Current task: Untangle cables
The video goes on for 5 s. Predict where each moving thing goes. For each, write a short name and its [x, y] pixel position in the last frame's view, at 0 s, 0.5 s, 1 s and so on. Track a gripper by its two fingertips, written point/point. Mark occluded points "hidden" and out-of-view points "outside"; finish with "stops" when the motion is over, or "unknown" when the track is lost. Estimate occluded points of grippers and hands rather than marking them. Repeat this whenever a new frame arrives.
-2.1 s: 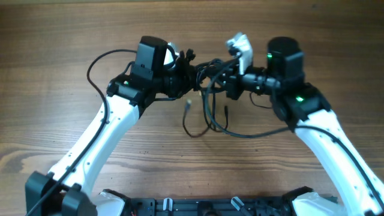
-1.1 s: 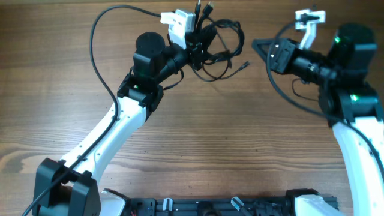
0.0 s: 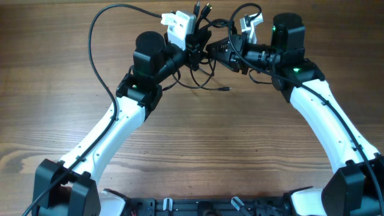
tangled black cables: [210, 46] [205, 65] [203, 85] [197, 94] [213, 66] [211, 68] [207, 70] [213, 62] [218, 54] [224, 56] [229, 72]
robot's left gripper: [209, 32]/[209, 32] [201, 49]/[202, 49] [195, 74]/[195, 74] [188, 75]/[188, 75] [209, 52]/[209, 52] [209, 53]/[210, 53] [198, 58]/[199, 58] [201, 59]/[202, 58] [191, 58]/[192, 58] [223, 46]/[223, 46] [227, 56]/[227, 56]
robot's right gripper: [207, 49]/[210, 53] [202, 54]/[203, 54] [236, 49]/[236, 49] [276, 51]/[283, 52] [238, 56]/[247, 59] [216, 65]/[224, 68] [211, 57]/[212, 57] [234, 55]/[234, 55] [264, 60]/[265, 60] [237, 51]/[246, 50] [226, 73]/[231, 67]

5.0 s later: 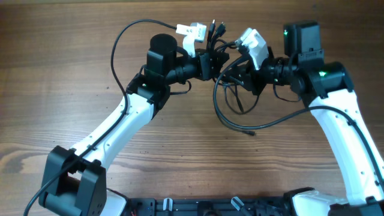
tangled black cables: [229, 72] [226, 74] [221, 79] [216, 83] [212, 87] [218, 65] [219, 60] [220, 53] [221, 59] [221, 66] [221, 73]
robot's left gripper: [227, 56]/[227, 56] [224, 58]/[224, 58] [225, 58]/[225, 58] [221, 61]/[221, 61] [205, 74]/[205, 74] [219, 52]/[219, 52] [217, 43]/[217, 43] [225, 34]/[225, 34] [209, 8]/[210, 8] [212, 32]/[212, 32] [207, 50]/[207, 50]
robot's right gripper: [226, 73]/[231, 67] [220, 73]/[222, 69] [220, 71]/[224, 65] [225, 60]/[225, 59] [267, 51]/[268, 51] [255, 52]/[269, 53] [235, 66]/[243, 69] [236, 61]/[236, 61] [267, 72]/[271, 73] [258, 69]/[276, 74] [248, 50]/[264, 45]

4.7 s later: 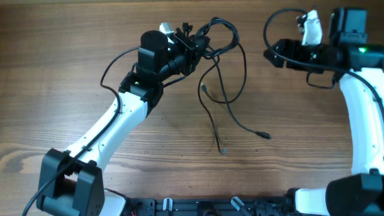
tangled black cables: [221, 69] [221, 76] [220, 84] [219, 85] [217, 66] [224, 50] [229, 59] [227, 75] [219, 80] [216, 80] [231, 67]
robot's left gripper: [208, 41]/[208, 40] [207, 54]/[207, 53] [209, 57]/[210, 56] [211, 59]/[212, 58] [200, 29]/[200, 29] [217, 32]/[217, 31] [225, 52]/[225, 53] [221, 72]/[221, 72] [216, 66]/[217, 66] [215, 66]/[217, 66] [184, 65]/[195, 61]
robot's right gripper: [265, 53]/[285, 56] [234, 55]/[249, 48] [226, 67]/[235, 48] [224, 64]/[226, 58] [228, 61]/[228, 61] [244, 44]/[244, 44] [251, 42]/[255, 44] [257, 38]/[271, 34] [235, 59]/[247, 56] [227, 58]/[228, 58] [253, 45]/[254, 45]

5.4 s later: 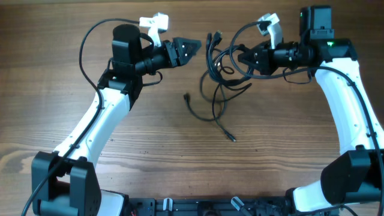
tangled black cables: [222, 77] [220, 85] [220, 83] [220, 81] [220, 80] [221, 80] [222, 80] [221, 84] [220, 87] stops
robot's left gripper: [189, 45]/[200, 43] [212, 50]/[224, 49] [209, 41]/[217, 40] [210, 43]/[210, 43] [203, 52]/[204, 52] [232, 63]/[233, 63] [198, 46]/[212, 42] [212, 51]/[220, 56] [207, 35]/[225, 50] [218, 47]/[230, 62] [228, 61]/[228, 62]
robot's right gripper: [240, 58]/[240, 58] [234, 61]/[234, 60] [234, 62]/[234, 61] [236, 57]/[237, 56] [244, 47]/[245, 48] [246, 48]/[247, 49] [239, 57]/[239, 56] [235, 64]/[235, 63] [234, 66]/[235, 66] [233, 69]/[233, 68] [231, 67]/[234, 64]

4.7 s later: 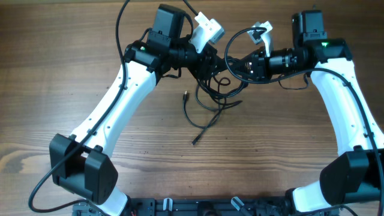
tangled black cables: [217, 91] [218, 85] [215, 65] [222, 67] [223, 67] [224, 67] [232, 65] [232, 70] [230, 76] [224, 90] [224, 95]
robot's left gripper: [218, 53]/[228, 66] [221, 52]/[221, 52] [199, 42]/[200, 41] [201, 42]/[201, 42] [203, 44]/[203, 43] [201, 43]/[201, 42] [211, 43]/[211, 43] [227, 50]/[228, 50] [236, 59]/[237, 59] [222, 82]/[222, 82] [227, 81]/[227, 82]
robot's right gripper: [231, 69]/[232, 68] [231, 61]/[246, 58] [232, 54]/[245, 58] [212, 56]/[221, 60] [215, 56]/[217, 57] [228, 54]/[229, 55] [258, 47]/[258, 47] [245, 41]/[245, 42] [236, 43]/[236, 44] [254, 43]/[264, 45] [238, 69]/[243, 62]

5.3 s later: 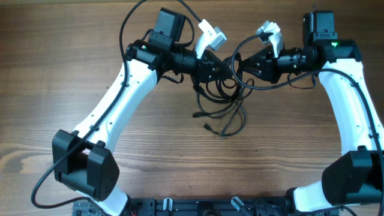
tangled black cables: [223, 94] [220, 91] [218, 87] [217, 85] [216, 87] [215, 90] [215, 89] [217, 87] [217, 86] [222, 72] [232, 56]
robot's left gripper: [232, 72]/[232, 73] [225, 67]/[225, 68] [226, 67]/[226, 67] [215, 62]/[215, 62] [220, 66]/[220, 66] [220, 66]/[220, 66] [220, 66]/[220, 66] [220, 65]/[220, 65] [214, 64]/[215, 64] [225, 62]/[225, 62] [226, 36]/[226, 36]
robot's right gripper: [241, 67]/[243, 65] [242, 53]/[242, 53] [238, 64]/[245, 57] [234, 56]/[238, 49] [232, 53]/[232, 52] [230, 59]/[232, 53] [227, 57]/[229, 52] [227, 54]/[227, 54] [245, 39]/[245, 39] [254, 44]/[257, 42] [263, 49]/[271, 49]

